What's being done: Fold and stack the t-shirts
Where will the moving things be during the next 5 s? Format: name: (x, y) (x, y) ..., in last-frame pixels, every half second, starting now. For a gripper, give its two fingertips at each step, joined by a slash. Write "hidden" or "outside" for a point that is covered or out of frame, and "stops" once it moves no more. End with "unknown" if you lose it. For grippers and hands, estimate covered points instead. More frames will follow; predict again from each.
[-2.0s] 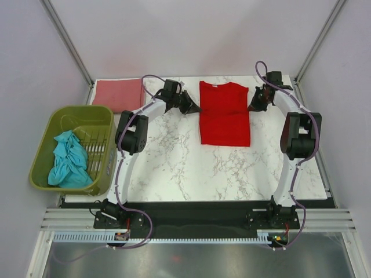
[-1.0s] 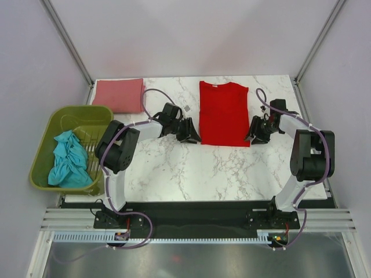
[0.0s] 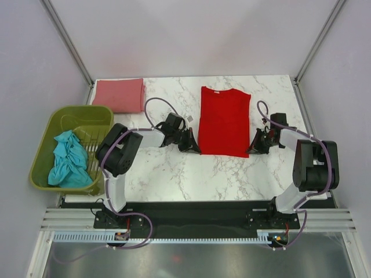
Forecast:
red t-shirt: (224, 122) (224, 131) stops
robot's left gripper: (201, 152)/(201, 152) (196, 163)/(198, 163) (192, 129)/(196, 128) (197, 129)/(202, 128) (201, 128)/(201, 128) (198, 126)/(201, 125) (195, 139)/(197, 139) (199, 157)/(202, 157) (200, 157)/(203, 156) (201, 159)/(201, 159) (198, 161)/(200, 160)
robot's right gripper: (247, 152)/(247, 152) (248, 161)/(252, 163) (249, 128)/(256, 130) (245, 128)/(251, 129) (249, 127)/(249, 127) (249, 125)/(250, 125) (251, 132)/(257, 135) (246, 158)/(252, 162) (250, 163)/(253, 165) (252, 164)/(252, 164) (252, 164)/(253, 164)

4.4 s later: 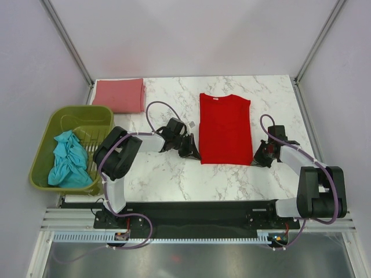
robot's left gripper: (201, 158)/(201, 158) (197, 162)/(200, 161) (209, 154)/(210, 154) (209, 163)/(210, 162) (208, 164)/(208, 164) (206, 165)/(207, 165) (201, 166)/(206, 166) (195, 172)/(201, 170) (197, 170)/(203, 167) (199, 167)/(199, 167) (199, 167)/(199, 167)
robot's right gripper: (252, 164)/(252, 164) (252, 164)/(253, 164) (253, 164)/(254, 165) (249, 156)/(251, 156) (245, 167)/(246, 167) (246, 166)/(246, 167) (245, 160)/(250, 164) (244, 163)/(250, 168) (244, 165)/(249, 169) (246, 166)/(250, 170) (248, 168)/(248, 168)

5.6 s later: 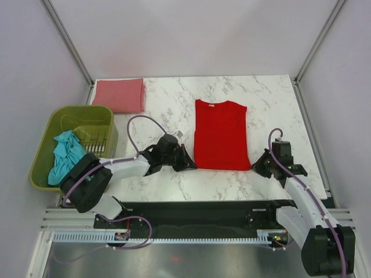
red t-shirt: (221, 136) (220, 138) (221, 130) (219, 122) (217, 115) (215, 108) (212, 102) (207, 100) (202, 99) stops
robot's left gripper: (197, 167)/(197, 167) (198, 166)/(198, 166) (200, 140)/(200, 140) (197, 106)/(197, 106) (199, 94)/(199, 94) (194, 92)/(194, 92) (191, 88)/(191, 88) (184, 86)/(184, 86) (177, 91)/(178, 90) (176, 94)/(180, 90) (186, 114)/(191, 111)
robot's right gripper: (250, 168)/(250, 168) (253, 165)/(253, 165) (254, 135)/(254, 135) (246, 103)/(246, 103) (240, 91)/(240, 91) (239, 88)/(239, 88) (234, 77)/(234, 77) (225, 79)/(225, 79) (227, 81)/(233, 84) (223, 90)/(228, 91) (221, 101)/(225, 102)

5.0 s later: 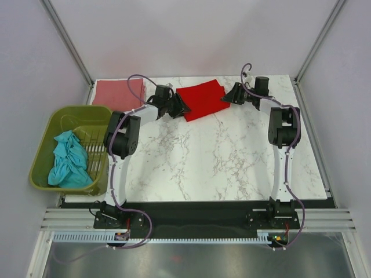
red t-shirt: (203, 100) (208, 116) (210, 126) (210, 127) (211, 127) (211, 126) (210, 126) (210, 126) (210, 125) (210, 125) (217, 127)
robot's left gripper: (185, 114)/(190, 110) (187, 124)/(187, 124) (182, 133)/(186, 130) (197, 138)/(203, 137) (198, 143)/(203, 141) (198, 141)/(204, 140) (195, 130)/(201, 128) (191, 119)/(195, 117) (190, 118)/(195, 115) (186, 131)/(191, 129) (201, 144)/(207, 143)
robot's right gripper: (221, 100)/(225, 101) (227, 121)/(227, 121) (227, 133)/(235, 137) (230, 123)/(240, 127) (227, 122)/(237, 128) (232, 124)/(233, 126) (238, 115)/(242, 118) (229, 135)/(231, 137) (230, 127)/(233, 128) (230, 129)/(233, 131) (231, 113)/(239, 117)

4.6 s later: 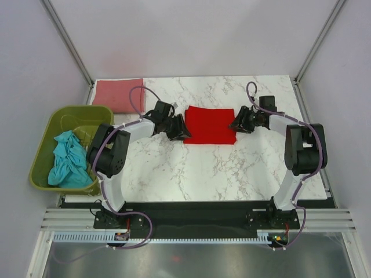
red t-shirt: (210, 125) (219, 128) (215, 133) (214, 135) (214, 136) (213, 135) (212, 134) (202, 142) stops
robot's left gripper: (185, 139)/(191, 136) (207, 141)/(212, 141) (184, 145)/(188, 145) (204, 141)/(209, 141) (226, 147)/(230, 147) (233, 152)/(237, 153) (225, 158)/(229, 159) (216, 159)/(224, 161) (211, 163)/(219, 165) (212, 165)/(212, 165) (210, 168)/(214, 169)
robot's right gripper: (229, 127)/(235, 130) (232, 114)/(240, 118) (234, 131)/(240, 134) (232, 134)/(240, 139) (236, 131)/(245, 137) (234, 127)/(242, 133) (233, 129)/(237, 132) (224, 142)/(227, 145) (224, 142)/(227, 146) (226, 144)/(226, 145) (225, 142)/(226, 143)

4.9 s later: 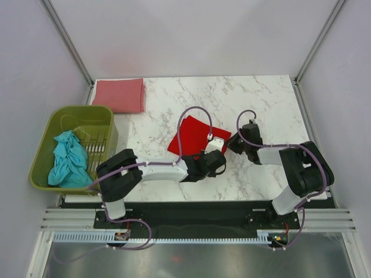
red t-shirt: (199, 142) (201, 142) (202, 142) (202, 141) (204, 141) (206, 141) (209, 141) (207, 143) (204, 143) stops
robot's left gripper: (211, 166)/(213, 167) (209, 164)/(215, 166) (187, 149)/(193, 148) (188, 149)/(193, 149) (188, 149)/(193, 148) (190, 148)/(195, 147) (191, 147)/(196, 146) (188, 153)/(194, 152) (187, 153)/(194, 151) (178, 140)/(187, 138) (179, 137)/(186, 135)
robot's right gripper: (225, 143)/(225, 143) (224, 139)/(231, 143) (217, 153)/(224, 157) (219, 157)/(220, 158) (220, 158)/(223, 160) (220, 161)/(221, 162) (219, 162)/(224, 164) (223, 153)/(235, 161) (220, 145)/(226, 147) (218, 143)/(227, 145) (220, 139)/(230, 142)

